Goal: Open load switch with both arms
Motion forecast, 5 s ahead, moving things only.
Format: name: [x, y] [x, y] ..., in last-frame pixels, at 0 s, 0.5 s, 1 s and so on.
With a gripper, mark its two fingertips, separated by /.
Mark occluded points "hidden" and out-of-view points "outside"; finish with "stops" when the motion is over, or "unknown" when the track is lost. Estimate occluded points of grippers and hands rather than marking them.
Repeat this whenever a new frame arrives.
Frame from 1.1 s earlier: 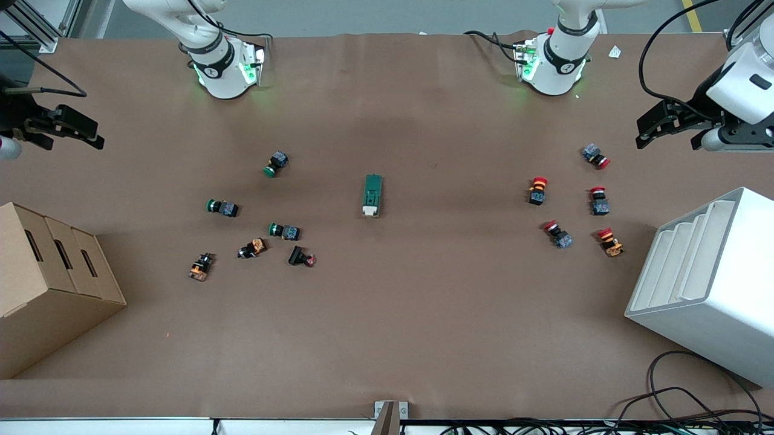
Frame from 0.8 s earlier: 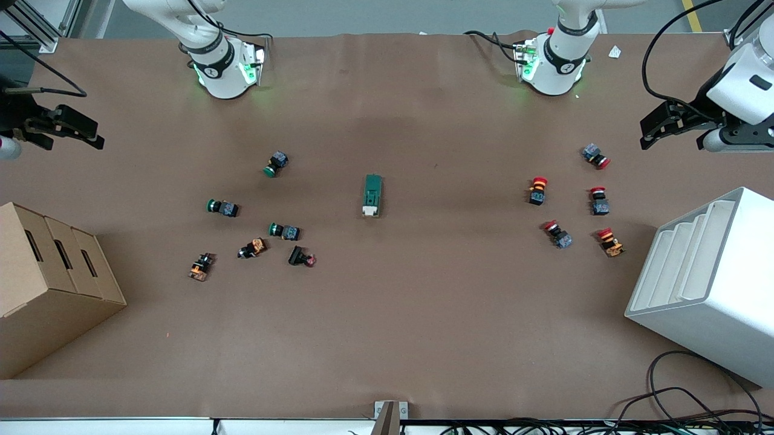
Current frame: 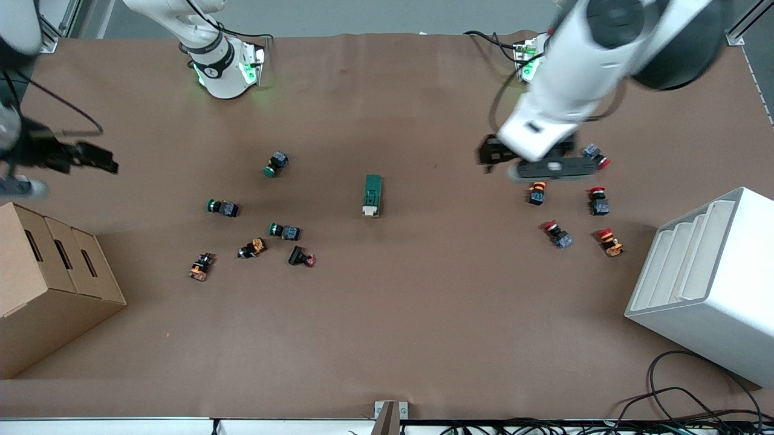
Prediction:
robot's left gripper: [490, 169]/[534, 167] [392, 172]/[429, 163] [356, 178]/[387, 169] [355, 178]/[384, 176] [359, 189]/[388, 190] stops
robot's right gripper: [71, 170]/[115, 169] [107, 208]/[146, 214] [241, 205]/[268, 228] [326, 203]/[340, 232] [359, 189]/[370, 218] [361, 179]/[372, 208] [354, 169]/[367, 197] [353, 160]/[368, 188] [354, 151]/[370, 177] [327, 179]/[349, 202] [196, 244]/[232, 256]

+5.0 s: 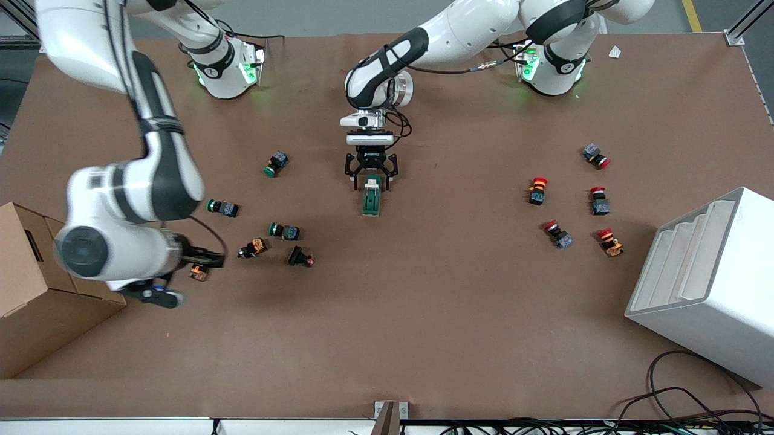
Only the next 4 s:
robot's left gripper: [357, 190]/[386, 190] [351, 186]/[384, 180] [391, 192]/[429, 179] [489, 199]/[535, 184] [582, 195]/[635, 185] [637, 168]/[691, 163] [630, 156]/[682, 154] [646, 144]/[698, 144] [648, 141]/[702, 144]
robot's right gripper: [185, 246]/[221, 257] [100, 250]/[141, 250] [89, 241]/[131, 240] [72, 235]/[116, 234] [68, 232]/[112, 229] [50, 205]/[96, 204] [52, 158]/[97, 156] [46, 152]/[93, 150] [46, 152]/[92, 150]

